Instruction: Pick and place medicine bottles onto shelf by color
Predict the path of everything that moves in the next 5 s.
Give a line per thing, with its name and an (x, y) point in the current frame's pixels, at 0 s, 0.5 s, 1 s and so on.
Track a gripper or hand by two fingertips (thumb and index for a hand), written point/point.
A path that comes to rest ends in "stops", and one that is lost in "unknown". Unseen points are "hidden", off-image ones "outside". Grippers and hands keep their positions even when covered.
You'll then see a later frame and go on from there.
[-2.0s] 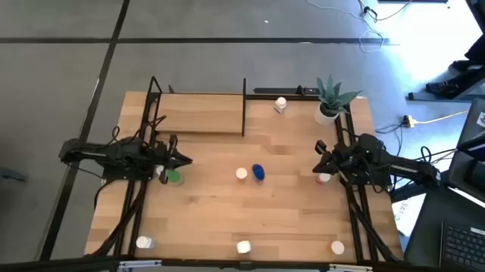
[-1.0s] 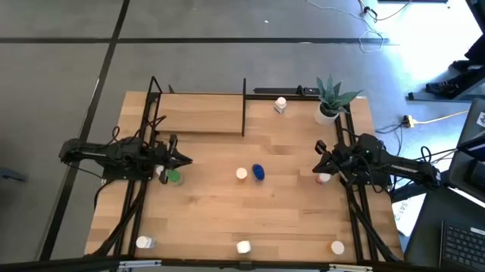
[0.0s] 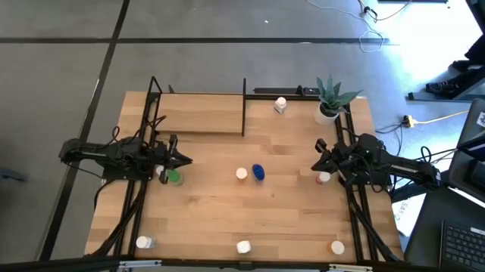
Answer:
robot's left gripper: (192, 161)/(192, 162) (186, 148)/(186, 150) (183, 142)/(183, 144) (182, 157)/(183, 159) (177, 164)/(178, 165) (173, 166)/(174, 167) (173, 168)/(174, 169) (172, 165)/(173, 166) (173, 165)/(174, 165) (171, 165)/(173, 167) (167, 165)/(176, 175)
robot's right gripper: (312, 168)/(311, 168) (309, 163)/(309, 162) (309, 161)/(308, 161) (310, 166)/(310, 165) (311, 165)/(311, 164) (311, 161)/(311, 160) (299, 157)/(299, 157) stops

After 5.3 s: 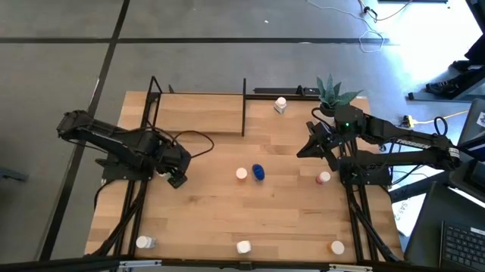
green-capped bottle: (175, 178) (175, 178) (175, 178) (175, 178) (176, 178) (179, 168) (183, 143) (186, 116) (185, 104) (181, 98) (179, 95)
robot's left gripper: (169, 169)/(179, 180) (170, 169)/(179, 179) (173, 170)/(182, 180) (173, 172)/(181, 181) (174, 174)/(180, 181) (182, 168)/(189, 174) (181, 139)/(189, 144) (182, 109)/(190, 114) (181, 99)/(190, 102) (178, 93)/(186, 97) (175, 90)/(183, 94)
robot's right gripper: (297, 156)/(296, 156) (297, 156)/(296, 156) (297, 156)/(296, 156) (297, 156)/(296, 156) (297, 156)/(296, 156) (297, 156)/(296, 156) (297, 156)/(296, 155) (294, 150)/(294, 149) (293, 122)/(293, 121) stops

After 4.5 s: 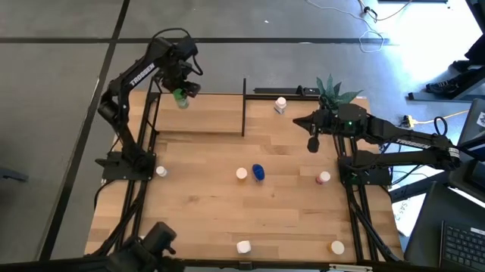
hand on the right: outside outside outside outside outside outside outside (165, 263)/(179, 249) (165, 263)/(178, 249) (167, 265)/(177, 254) (172, 268)/(177, 262)

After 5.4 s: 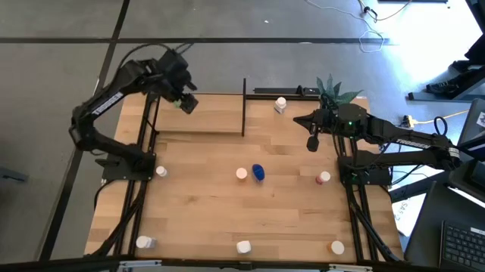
robot's left gripper: (184, 97)/(194, 105) (190, 130)/(198, 140) (192, 149)/(198, 161) (193, 153)/(198, 166) (192, 148)/(198, 160) (192, 145)/(198, 157) (192, 146)/(197, 158) (192, 148)/(197, 160) (180, 154)/(186, 165) stops
robot's right gripper: (293, 120)/(293, 119) (293, 120)/(293, 119) (293, 120)/(293, 119) (290, 121)/(290, 121) (302, 142)/(302, 142) (313, 165)/(314, 163) (304, 168)/(307, 163) (283, 166)/(290, 162) (279, 165)/(285, 160) (265, 157)/(271, 154) (253, 154)/(258, 150)

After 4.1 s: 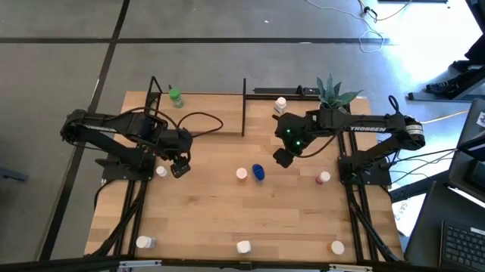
robot's right gripper: (276, 163)/(281, 158) (259, 156)/(265, 152) (253, 154)/(258, 150) (251, 159)/(257, 156) (267, 162)/(274, 160) (260, 172)/(268, 169) (257, 172)/(265, 169) stops

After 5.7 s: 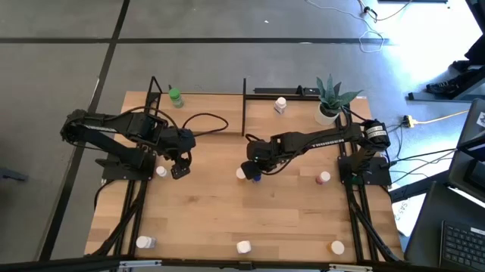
blue-capped bottle: (256, 174) (255, 174) (255, 175) hidden hidden hidden hidden hidden hidden (227, 146) (224, 144)
robot's left gripper: (186, 153)/(190, 165) (186, 153)/(190, 165) (186, 153)/(190, 166) (187, 153)/(191, 166) (188, 153)/(192, 166) (188, 153)/(192, 166) (188, 153)/(192, 166) (188, 153)/(192, 166) (188, 153)/(192, 166) (190, 152)/(193, 165) (199, 142)/(203, 156)
robot's right gripper: (251, 173)/(259, 170) (250, 173)/(260, 168) (249, 174)/(259, 169) (250, 177)/(259, 171) (249, 178)/(258, 171) (249, 178)/(258, 171) (252, 177)/(259, 172) (247, 171)/(253, 165) (242, 162)/(246, 154) (230, 152)/(234, 143) (223, 151)/(225, 141)

